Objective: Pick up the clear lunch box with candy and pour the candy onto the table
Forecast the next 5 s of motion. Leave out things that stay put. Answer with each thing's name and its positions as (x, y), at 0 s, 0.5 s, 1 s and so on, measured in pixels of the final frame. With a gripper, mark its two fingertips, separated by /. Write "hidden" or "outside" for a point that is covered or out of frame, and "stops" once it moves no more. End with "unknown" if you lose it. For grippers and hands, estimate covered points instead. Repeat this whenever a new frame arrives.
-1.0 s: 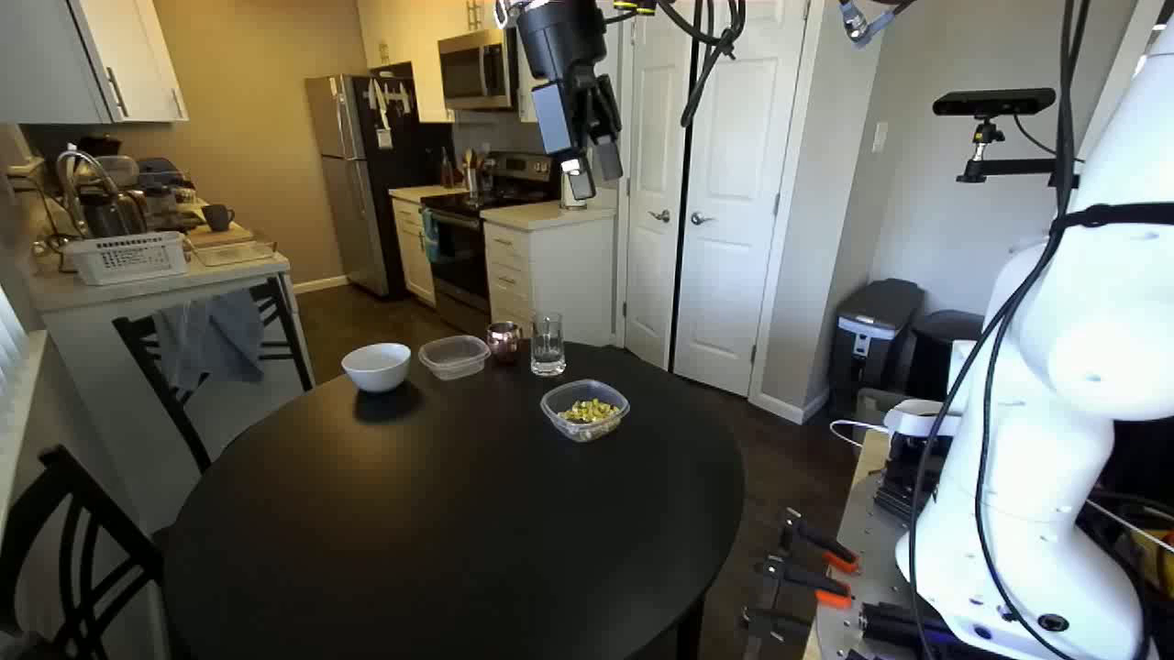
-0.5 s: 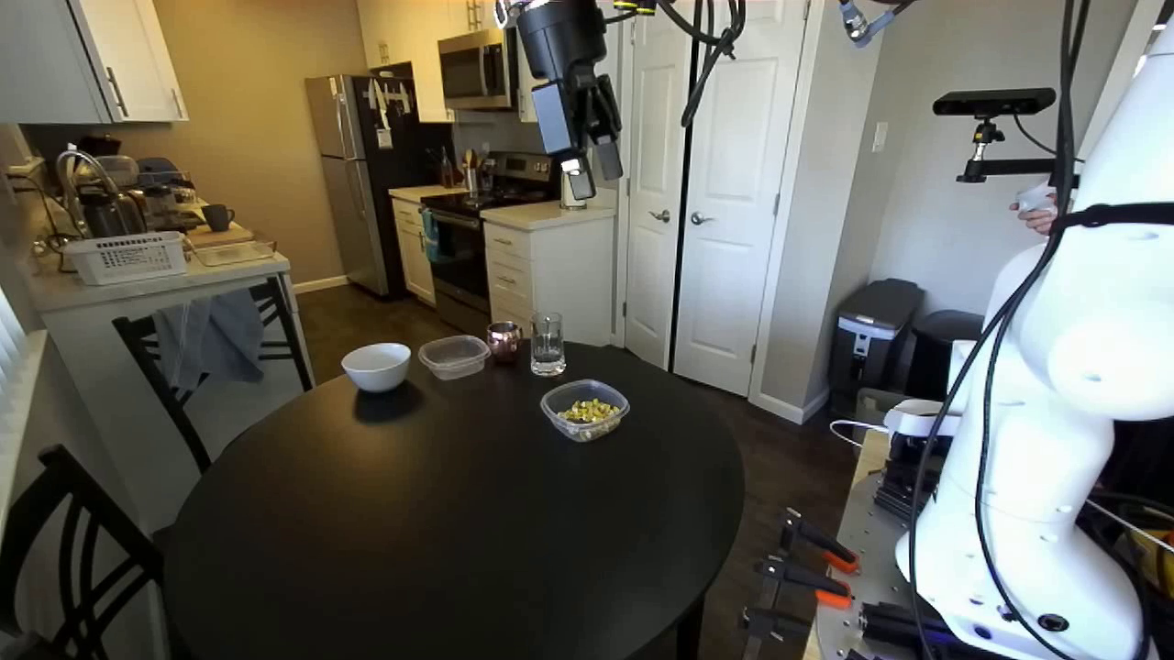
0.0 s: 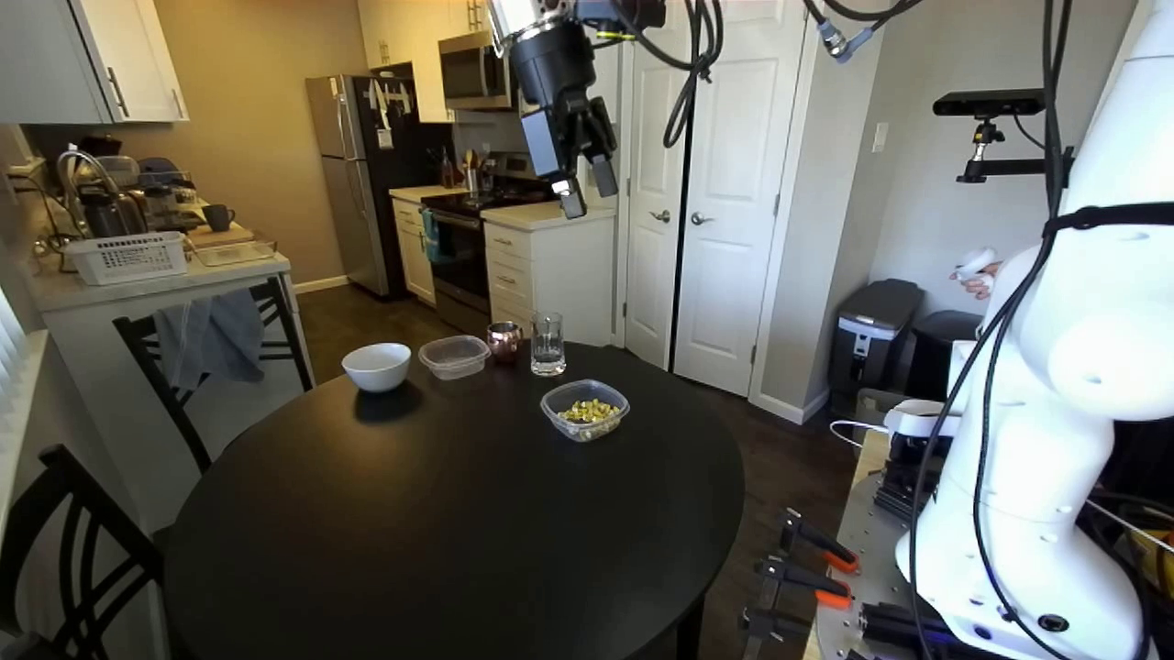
gripper: (610, 192)/(580, 213) (573, 276)/(531, 300) (589, 327)/(553, 358) (596, 347)/(564, 379) (583, 347)/(549, 376) (578, 354)/(543, 374) (588, 378)/(554, 397) (590, 403)/(561, 423) (587, 402)/(555, 423) (582, 403)/(556, 420) (578, 409)/(569, 415)

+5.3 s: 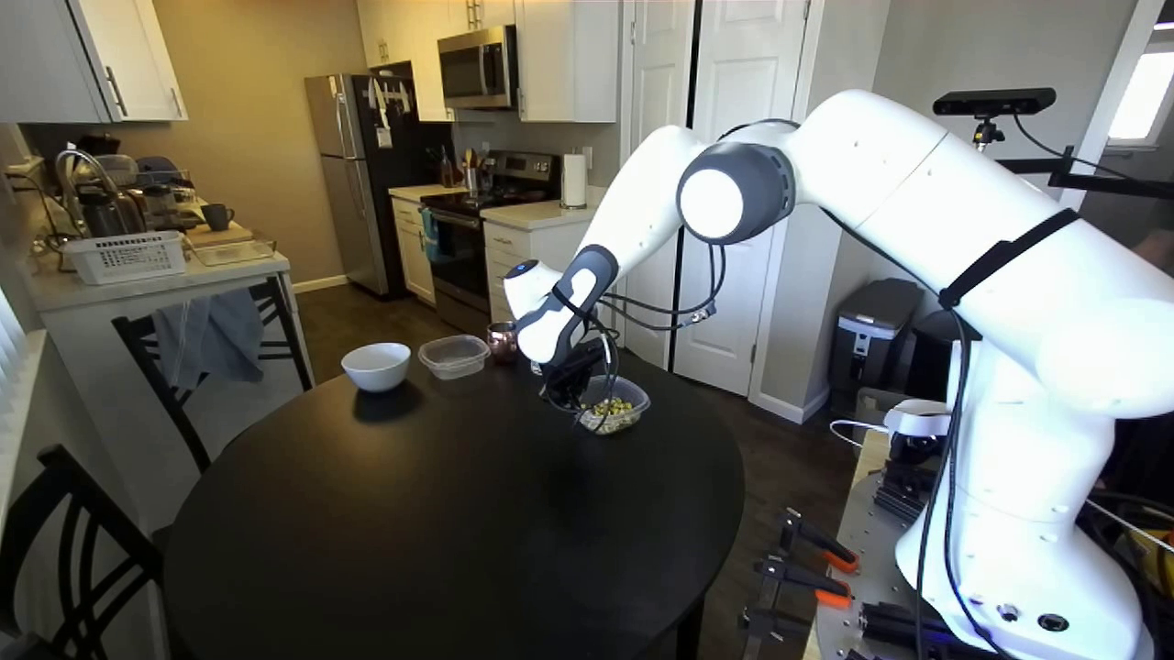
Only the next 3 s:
clear lunch box with candy: (607, 405) (582, 420) (585, 416) (615, 411) stops
gripper: (578, 410)/(575, 411) (554, 413)/(551, 414) (559, 400)/(557, 401) (597, 391)/(595, 392) stops

